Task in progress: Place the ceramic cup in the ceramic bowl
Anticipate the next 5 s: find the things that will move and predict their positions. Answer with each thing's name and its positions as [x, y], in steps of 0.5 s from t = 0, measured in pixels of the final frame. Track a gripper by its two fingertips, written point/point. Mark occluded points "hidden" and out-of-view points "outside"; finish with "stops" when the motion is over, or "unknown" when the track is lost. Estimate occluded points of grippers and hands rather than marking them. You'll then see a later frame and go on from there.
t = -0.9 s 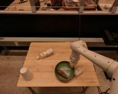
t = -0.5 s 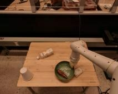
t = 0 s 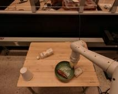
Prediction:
robot's right gripper: [72, 67]/[72, 67] [73, 67]/[71, 68] [76, 66]/[68, 69] [77, 64]/[67, 68] [73, 52]/[63, 57] [59, 47]/[49, 55] [54, 48]/[45, 56] [39, 49]/[32, 59] [36, 50]/[31, 61] [30, 57]/[29, 69] [27, 57]/[27, 69]

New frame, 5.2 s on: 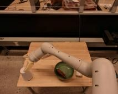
white ceramic cup: [26, 74] [26, 74] [26, 74] [26, 74] [26, 74] [26, 74] [27, 73] [31, 66] [41, 60] [52, 59] [57, 63]
robot's right gripper: [24, 58]/[25, 71] [21, 63]/[24, 76] [21, 64]/[24, 76] [21, 66]/[25, 78] [20, 66]/[24, 78] [20, 67]/[25, 78] [22, 71]/[24, 75] [27, 64]/[27, 64] [39, 58]/[39, 59] [50, 57]/[50, 57] [58, 61]/[58, 61]

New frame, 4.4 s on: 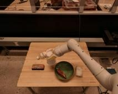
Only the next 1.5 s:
white ceramic cup: [51, 59] [56, 62] [62, 66] [68, 70]
robot's right gripper: [47, 56]/[47, 57] [57, 60]/[57, 60] [63, 64]/[63, 66] [65, 62]/[64, 72]

